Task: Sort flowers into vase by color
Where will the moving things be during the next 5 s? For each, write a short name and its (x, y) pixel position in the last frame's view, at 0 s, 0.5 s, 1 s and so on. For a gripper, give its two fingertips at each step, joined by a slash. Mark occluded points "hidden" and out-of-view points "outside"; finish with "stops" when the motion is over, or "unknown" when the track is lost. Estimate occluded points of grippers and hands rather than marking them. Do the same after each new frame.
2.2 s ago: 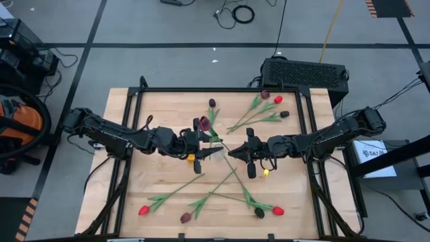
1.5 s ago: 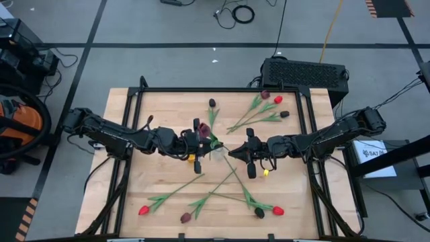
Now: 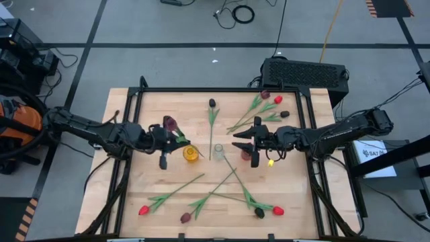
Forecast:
purple tulip: (181, 137) (177, 136) (176, 136) (172, 136) (168, 136) (168, 136) (170, 136) (173, 136) (172, 142) (172, 149) (170, 144)
robot's left gripper: (191, 142)/(191, 143) (188, 140)/(187, 141) (187, 142)/(187, 143) (178, 141)/(178, 141) (176, 141)/(176, 141) (175, 139)/(175, 139) (178, 136)/(178, 137) (178, 139)/(178, 139) (178, 141)/(178, 146) (173, 145)/(173, 151) (169, 142)/(170, 148)
robot's right gripper: (232, 143)/(233, 136) (232, 145)/(233, 138) (233, 142)/(235, 135) (233, 134)/(235, 127) (232, 128)/(234, 122) (232, 129)/(234, 123) (232, 130)/(234, 124) (232, 130)/(234, 124) (232, 131)/(235, 124) (234, 128)/(237, 122) (246, 107)/(251, 104)

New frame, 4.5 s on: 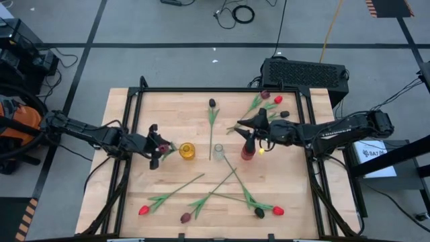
robot's left gripper: (173, 145)/(173, 151) (169, 142)/(170, 148) (161, 125)/(164, 131) (161, 124)/(164, 130) (161, 124)/(164, 130) (161, 124)/(164, 130) (162, 125)/(164, 130) (162, 125)/(164, 130) (163, 124)/(165, 129) (164, 125)/(166, 130) (165, 126)/(168, 132)
robot's right gripper: (234, 128)/(237, 122) (246, 107)/(251, 104) (251, 102)/(257, 102) (243, 108)/(248, 108) (245, 113)/(251, 113) (246, 111)/(252, 111) (246, 109)/(251, 109) (241, 109)/(243, 109) (242, 105)/(244, 100) (247, 110)/(247, 105) (248, 117)/(248, 112)

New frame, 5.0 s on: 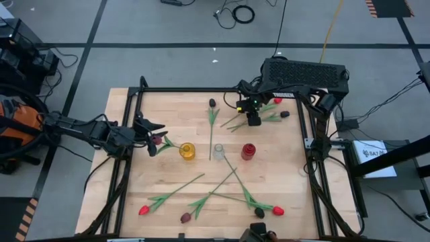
purple tulip: (248, 108) (248, 108) (248, 108) (251, 110) (250, 110) (244, 119) (238, 125) (234, 121) (228, 135) (220, 146) (209, 144)
robot's left gripper: (165, 126)/(168, 132) (165, 126)/(168, 132) (165, 126)/(168, 132) (165, 126)/(168, 132) (166, 126)/(168, 132) (177, 126)/(179, 134) (168, 110)/(173, 121) (164, 101)/(169, 114) (191, 121)/(196, 134) (204, 135)/(206, 150) (206, 141)/(207, 149)
robot's right gripper: (248, 117)/(248, 112) (247, 111)/(246, 106) (248, 112)/(247, 108) (246, 112)/(246, 111) (246, 111)/(246, 111) (241, 120)/(241, 120) (236, 127)/(236, 127) (229, 119)/(229, 119) (219, 131)/(219, 131) (213, 146)/(213, 146) (212, 147)/(212, 146)

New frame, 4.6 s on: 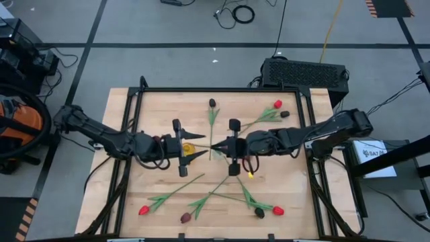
purple tulip: (218, 147) (206, 143) (195, 138) (187, 131) (179, 124) (174, 119) (177, 124) (187, 136) (191, 136) (196, 133) (216, 124)
robot's left gripper: (206, 137)/(208, 151) (206, 143)/(207, 147) (194, 135)/(194, 136) (166, 124)/(166, 124) (169, 129)/(169, 130) (157, 127)/(157, 127) (152, 141)/(152, 141) (164, 148)/(164, 148) (173, 157)/(173, 158) (181, 132)/(183, 139) (160, 115)/(164, 129)
robot's right gripper: (212, 147)/(212, 147) (212, 147)/(212, 147) (212, 145)/(213, 137) (199, 162)/(199, 148) (195, 151)/(195, 139) (189, 153)/(188, 140) (193, 143)/(193, 131) (195, 142)/(194, 129) (197, 140)/(195, 131) (194, 134)/(194, 133) (206, 124)/(206, 124)

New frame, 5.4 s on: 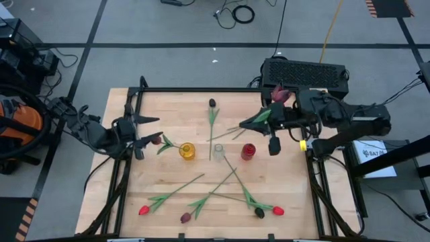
purple tulip: (254, 118) (234, 121) (223, 121) (212, 121) (204, 121) (203, 121) (202, 123) (201, 124) (203, 125) (207, 126) (209, 125)
robot's right gripper: (239, 125)/(239, 125) (222, 127)/(222, 127) (203, 124)/(203, 124) (198, 125)/(198, 124) (196, 127)/(196, 127) (195, 126)/(195, 126) (194, 129)/(194, 129) (192, 132)/(191, 126) (195, 139)/(194, 126) (204, 139)/(203, 126) (208, 133)/(208, 118)

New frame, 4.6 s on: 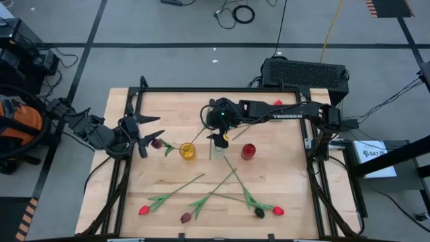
robot's left gripper: (161, 118)/(165, 131) (161, 118)/(165, 131) (161, 118)/(165, 131) (161, 119)/(165, 131) (175, 117)/(179, 129) (190, 113)/(193, 123) (202, 120)/(204, 127) (201, 126)/(203, 136) (201, 127)/(203, 137) (202, 130)/(202, 131) (198, 128)/(198, 129)
robot's right gripper: (207, 137)/(208, 123) (208, 135)/(208, 121) (199, 137)/(199, 122) (209, 137)/(210, 122) (208, 147)/(206, 132) (207, 145)/(205, 131) (207, 146)/(205, 131) (207, 146)/(204, 131) (205, 145)/(203, 130) (205, 145)/(203, 130) (207, 141)/(206, 126)

